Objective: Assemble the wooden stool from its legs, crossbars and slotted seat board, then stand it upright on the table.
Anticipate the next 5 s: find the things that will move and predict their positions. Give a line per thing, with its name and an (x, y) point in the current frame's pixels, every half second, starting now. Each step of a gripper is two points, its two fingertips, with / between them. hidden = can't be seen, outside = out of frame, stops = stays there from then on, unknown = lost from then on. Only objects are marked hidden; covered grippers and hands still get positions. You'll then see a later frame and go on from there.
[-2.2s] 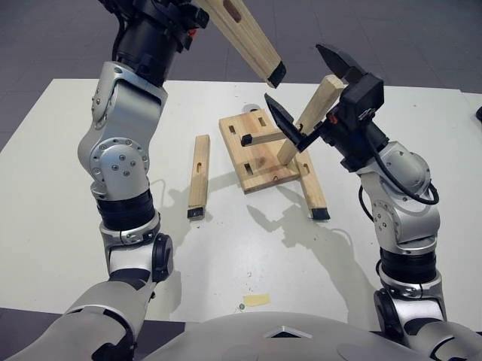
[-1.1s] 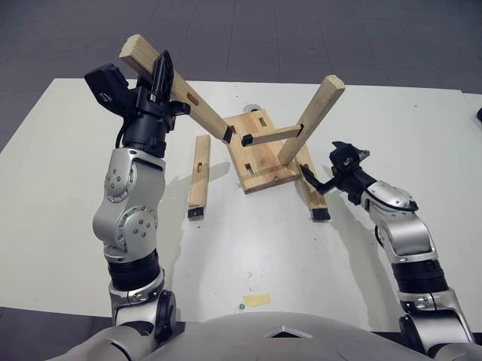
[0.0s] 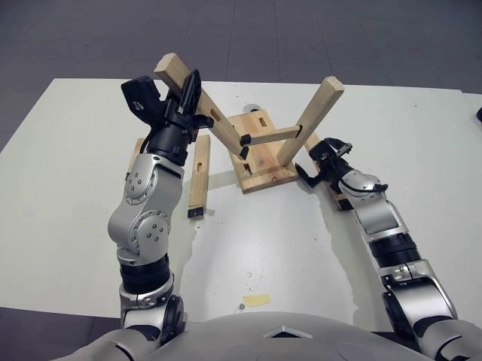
wooden stool leg: (310, 122) (302, 127) (298, 129) (294, 131) (294, 132) stops
short wooden crossbar: (271, 135) (261, 138) (255, 137) (252, 137) (252, 138) (256, 135) stops
wooden stool leg: (203, 107) (200, 123) (199, 128) (199, 127) (206, 126) (213, 124) (215, 123) (218, 124) stops
left gripper: (183, 76)/(197, 69) (179, 94)/(192, 88) (177, 102)/(189, 96) (178, 101)/(192, 96) (187, 100)/(203, 96) (196, 96)/(212, 93) (198, 94)/(215, 91) (203, 96)/(221, 95) stops
right gripper: (295, 163)/(328, 140) (287, 171)/(318, 148) (283, 173)/(314, 150) (280, 174)/(311, 151) (279, 174)/(310, 151) (283, 168)/(314, 142) (323, 31)/(381, 0) (234, 81)/(279, 29) (237, 80)/(280, 29) (240, 78)/(281, 28) (238, 105)/(271, 61)

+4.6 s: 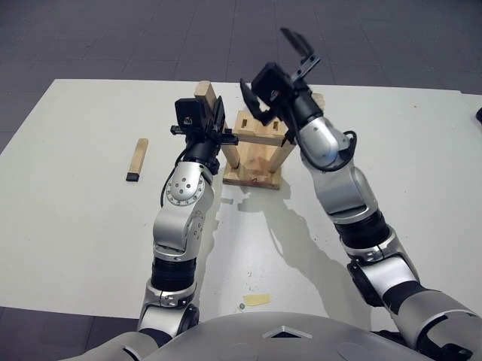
slotted wooden seat board: (257, 149) (257, 149) (260, 150) (260, 149) (261, 149) (259, 149) (262, 150) (266, 150) stops
wooden stool leg: (297, 132) (298, 133) (301, 133) (302, 133) (303, 132) (302, 133) (307, 133) (313, 133) stops
short wooden crossbar: (255, 138) (257, 138) (259, 138) (260, 138) (262, 138) (261, 138) (265, 139) (270, 140) stops
wooden stool leg: (218, 125) (219, 125) (221, 125) (223, 125) (224, 126) (223, 126) (228, 127) (233, 128) stops
left gripper: (203, 97)/(221, 96) (205, 101)/(223, 100) (212, 120)/(230, 118) (173, 65)/(217, 64) (134, 11)/(203, 11) (189, 24)/(263, 30) (182, 42)/(254, 47) (169, 51)/(241, 56) (153, 14)/(234, 16) (142, 21)/(221, 21) (134, 57)/(205, 55)
right gripper: (241, 78)/(282, 28) (242, 89)/(283, 51) (263, 6)/(343, 0) (294, 3)/(376, 0) (326, 1)/(410, 0) (354, 0)/(437, 0) (348, 5)/(427, 0) (343, 12)/(418, 1) (335, 16)/(406, 5) (346, 39)/(413, 32) (370, 74)/(433, 73)

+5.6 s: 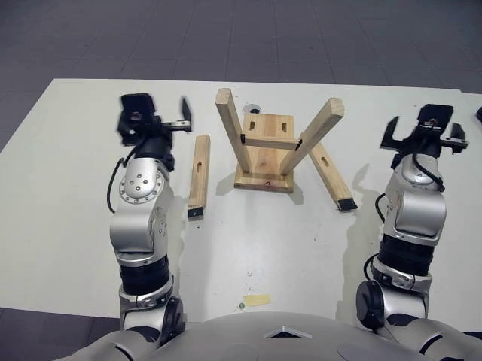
slotted wooden seat board: (266, 152) (272, 155) (274, 156) (274, 156) (273, 156) (264, 158) (253, 159) (239, 159) (239, 159) (245, 161) (257, 168)
wooden stool leg: (313, 136) (321, 140) (325, 141) (325, 141) (324, 141) (321, 137) (314, 128) (288, 99) (288, 99) (290, 96) (289, 94)
short wooden crossbar: (271, 142) (278, 145) (281, 147) (281, 147) (281, 147) (279, 149) (278, 147) (282, 126) (282, 126) (290, 123) (301, 121)
wooden stool leg: (234, 130) (241, 133) (244, 135) (244, 135) (244, 136) (244, 148) (251, 156) (285, 144) (285, 144) (299, 141) (323, 135)
wooden stool leg: (200, 177) (200, 177) (200, 177) (200, 177) (200, 177) (200, 177) (197, 178) (184, 182) stops
left gripper: (125, 99)/(185, 96) (170, 123)/(223, 123) (120, 102)/(174, 90) (7, 50)/(67, 18) (46, 51)/(113, 20) (54, 54)/(118, 26) (63, 56)/(126, 31) (76, 54)/(139, 33) (54, 59)/(115, 33) stops
right gripper: (398, 116)/(456, 123) (347, 131)/(399, 127) (279, 115)/(329, 91) (200, 78)/(250, 30) (206, 120)/(243, 83) (217, 140)/(244, 109) (235, 154)/(251, 125) (275, 139)/(283, 106) (227, 129)/(244, 60) (223, 139)/(248, 99) (230, 137)/(258, 108)

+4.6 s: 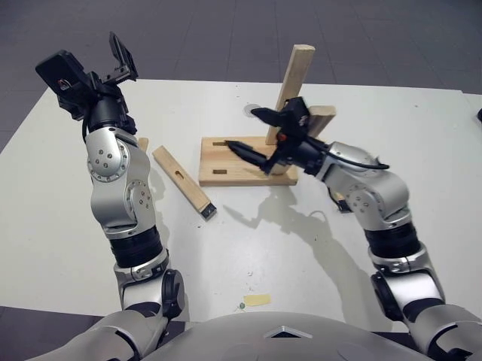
slotted wooden seat board: (247, 161) (260, 169) (260, 169) (260, 169) (264, 175) (275, 172) (282, 168) (282, 168) (280, 167) (277, 166) (274, 166)
wooden stool leg: (290, 95) (288, 93) (288, 93) (288, 93) (279, 96) (276, 92) (276, 89) (276, 89) (272, 88) (262, 89) (253, 90)
short wooden crossbar: (292, 123) (303, 121) (303, 121) (303, 121) (301, 121) (304, 110) (307, 103) (307, 103) (303, 101) (293, 100) (285, 101)
wooden stool leg: (303, 141) (328, 133) (328, 133) (328, 133) (332, 129) (338, 113) (341, 102) (340, 102) (337, 99) (327, 96) (319, 95)
wooden stool leg: (329, 171) (329, 171) (329, 171) (329, 171) (329, 171) (333, 170) (336, 169) (336, 169) (340, 169) stops
left gripper: (51, 59)/(111, 32) (53, 59)/(113, 33) (71, 50)/(134, 26) (78, 55)/(139, 32) (67, 58)/(128, 33) (61, 59)/(122, 34) (53, 67)/(113, 44) (65, 84)/(122, 66) (61, 116)/(115, 101) (79, 148)/(128, 137) (103, 171)/(142, 165)
right gripper: (224, 141)/(251, 111) (232, 136)/(260, 107) (225, 185)/(249, 164) (215, 208)/(236, 190) (236, 224)/(251, 200) (271, 226)/(280, 198) (292, 171)/(312, 145) (294, 156)/(319, 137) (288, 157)/(314, 140) (288, 132)/(318, 117) (291, 103)/(323, 90)

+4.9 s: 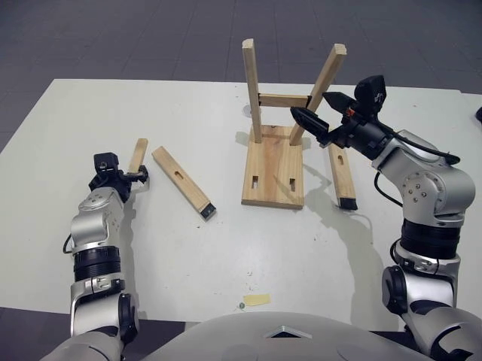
short wooden crossbar: (137, 159) (137, 159) (162, 124) (186, 89) (211, 54) (217, 59) (223, 64) (236, 56) (343, 87) (398, 121) (380, 136)
left gripper: (98, 172)/(143, 165) (125, 168)/(139, 164) (148, 135)/(163, 136) (170, 102)/(187, 108) (193, 68)/(211, 80) (198, 73)/(216, 85) (203, 78)/(222, 89) (191, 77)/(221, 96) (93, 106)/(137, 96) (38, 122)/(87, 91) (43, 114)/(94, 87)
right gripper: (291, 108)/(323, 93) (290, 83)/(322, 75) (268, 60)/(293, 54) (245, 36)/(264, 33) (223, 13)/(236, 12) (224, 19)/(237, 18) (225, 25)/(238, 24) (239, 20)/(252, 18) (350, 62)/(363, 60) (409, 102)/(420, 102) (392, 118)/(402, 119)

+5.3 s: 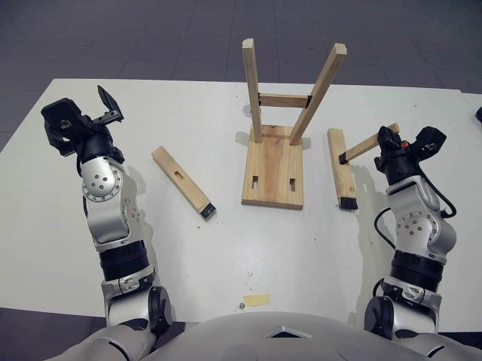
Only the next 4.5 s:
slotted wooden seat board: (274, 166) (274, 166) (274, 166) (274, 166) (274, 166) (274, 166) (274, 166) (274, 166) (283, 169) (285, 169)
wooden stool leg: (342, 168) (343, 165) (343, 164) (344, 165) (341, 162) (338, 161) stops
short wooden crossbar: (369, 144) (367, 138) (362, 136) (358, 138) (351, 134) (347, 133) stops
left gripper: (46, 109)/(99, 85) (51, 101)/(105, 82) (50, 99)/(104, 78) (52, 96)/(106, 75) (55, 89)/(111, 69) (58, 85)/(113, 65) stops
right gripper: (382, 127)/(392, 129) (378, 120)/(388, 123) (369, 118)/(380, 121) (361, 120)/(373, 123) (350, 130)/(363, 131) (338, 141)/(358, 141) (339, 107)/(376, 109) (352, 49)/(403, 53) (349, 66)/(401, 69) (377, 25)/(430, 34)

